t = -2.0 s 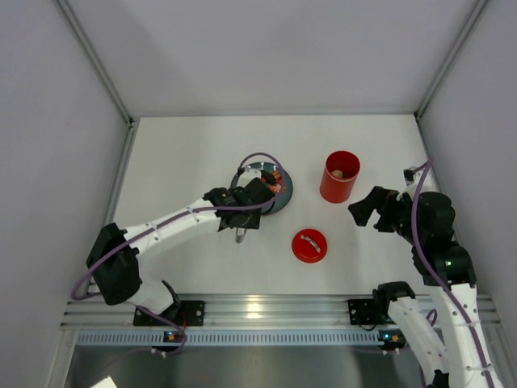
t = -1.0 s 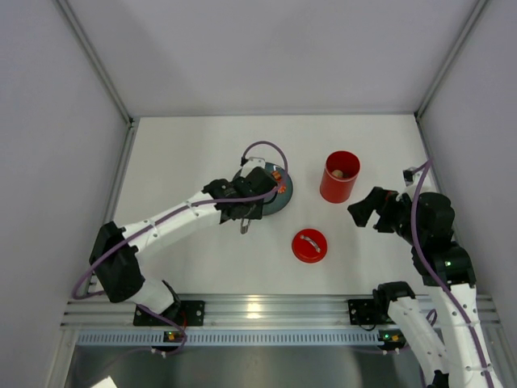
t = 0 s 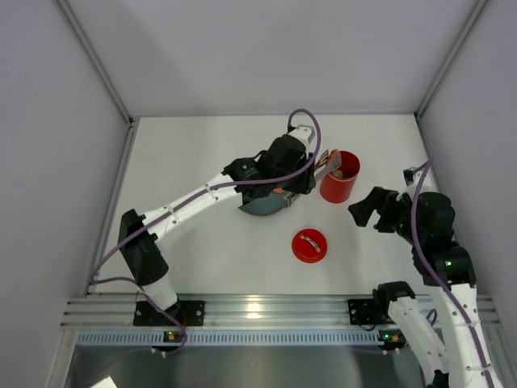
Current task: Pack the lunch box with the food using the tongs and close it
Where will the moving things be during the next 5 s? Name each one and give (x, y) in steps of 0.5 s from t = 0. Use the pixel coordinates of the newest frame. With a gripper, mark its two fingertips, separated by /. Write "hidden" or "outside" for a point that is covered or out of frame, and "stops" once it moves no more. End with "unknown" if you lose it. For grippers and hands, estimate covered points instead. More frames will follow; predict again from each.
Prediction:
metal tongs: (313, 179) (325, 179) (324, 177) (291, 181) (251, 195) (261, 200) (265, 204) (265, 205) (264, 206) (263, 207) (261, 202)
orange fried food piece: (330, 158) (342, 158) (343, 174) stops
robot's left gripper: (304, 181)/(314, 184) (314, 180)/(326, 183) (313, 178)/(326, 182) (268, 167)/(284, 168) (243, 196)/(258, 196) (257, 205)/(270, 205) (259, 207)/(273, 207) (262, 205)/(276, 206) (260, 214)/(274, 215) (256, 217)/(269, 218) (247, 211)/(261, 212)

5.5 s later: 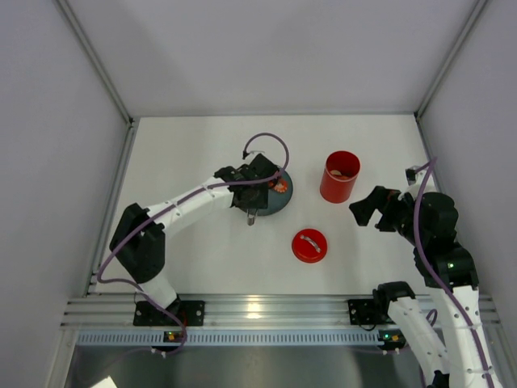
metal tongs: (258, 198) (259, 196) (257, 195) (254, 193) (258, 190) (281, 183) (312, 177) (323, 176) (323, 176) (309, 166) (270, 164)
dark red food piece: (273, 182) (273, 181) (272, 180) (270, 178) (273, 175) (294, 165) (330, 157) (342, 156) hidden hidden hidden
robot's left gripper: (247, 204)/(261, 204) (251, 201)/(261, 202) (249, 201)/(257, 202) (246, 198)/(254, 199) (247, 199)/(254, 200) (283, 177)/(291, 178) (311, 178)/(317, 180) (319, 180)/(326, 182) (318, 179)/(329, 182) (299, 162)/(312, 165) (249, 174)/(263, 174)

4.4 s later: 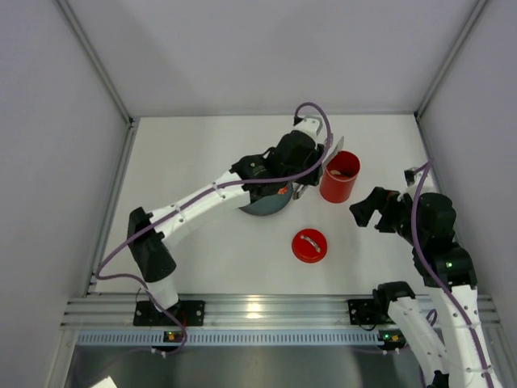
metal tongs: (316, 167) (271, 161) (262, 179) (266, 180) (269, 181) (271, 183) (271, 183) (275, 185) (273, 187) (270, 191) (268, 188)
robot's left gripper: (308, 169)/(320, 172) (254, 167)/(269, 167) (253, 184)/(266, 184) (261, 186)/(274, 187) (264, 188)/(276, 189) (265, 189)/(278, 190) (265, 191)/(277, 192) (268, 190)/(280, 191) (267, 192)/(277, 193) (264, 197)/(274, 198) (265, 195)/(272, 195)

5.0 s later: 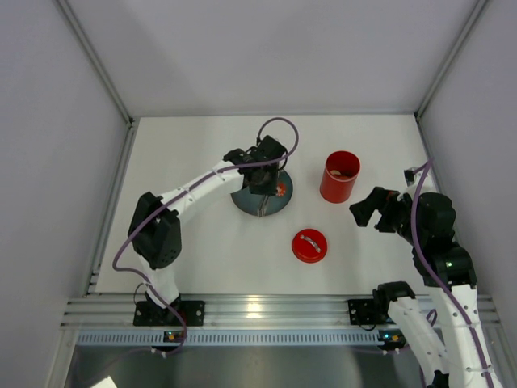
metal tongs: (268, 188) (291, 182) (320, 173) (320, 177) (319, 178) (271, 163) (263, 183) (264, 186) (267, 190) (265, 190) (262, 187)
small orange-brown food piece: hidden (305, 158) (337, 143) hidden hidden hidden hidden hidden hidden hidden hidden
robot's left gripper: (264, 193)/(271, 193) (286, 182)/(294, 183) (314, 176)/(322, 178) (314, 183)/(326, 187) (311, 179)/(324, 183) (263, 163)/(278, 164) (253, 188)/(267, 189) (256, 192)/(269, 192) (257, 195)/(271, 196) (256, 196)/(268, 196) (255, 194)/(263, 194)

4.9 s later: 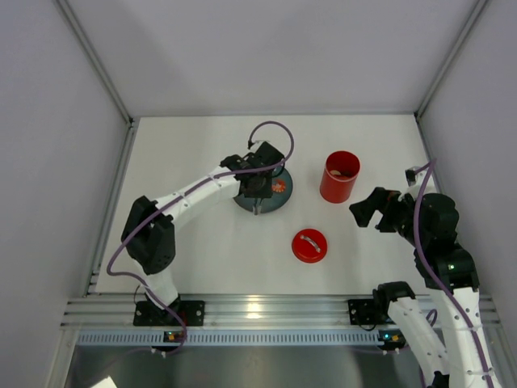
metal tongs: (263, 188) (261, 183) (283, 176) (313, 175) (320, 177) (311, 177) (287, 178) (272, 196) (265, 199) stops
black spiky food piece: hidden (271, 164) (298, 154) (333, 150) (340, 160) (343, 172) stops
robot's left gripper: (256, 194)/(264, 194) (251, 191)/(259, 191) (278, 177)/(287, 178) (307, 179)/(316, 182) (312, 181)/(324, 185) (310, 179)/(323, 183) (266, 181)/(282, 185) (259, 202)/(276, 209) (253, 200)/(270, 205) (252, 200)/(268, 204) (256, 204)/(267, 207)

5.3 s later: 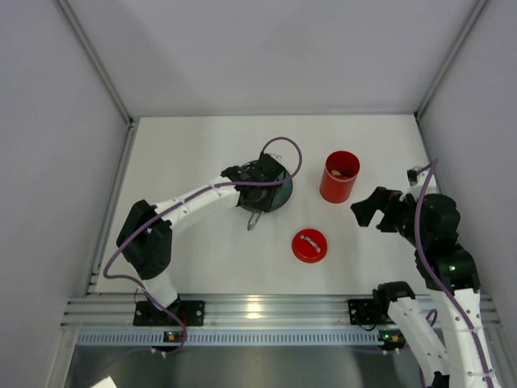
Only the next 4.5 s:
metal tongs: (263, 204) (260, 196) (259, 193) (262, 194) (263, 197) (263, 194) (269, 184) (297, 177) (316, 175) (322, 176)
orange shrimp: hidden (273, 189) (272, 188) (272, 187) (271, 186) (271, 183) (281, 170) (314, 159) (334, 156) (340, 158)
robot's left gripper: (257, 205)/(266, 208) (255, 199)/(261, 201) (251, 195)/(263, 197) (253, 199)/(265, 202) (257, 203)/(264, 205) (255, 199)/(262, 201) (262, 184)/(269, 186) (290, 171)/(298, 174) (312, 176)/(319, 178) (315, 175)/(323, 177)

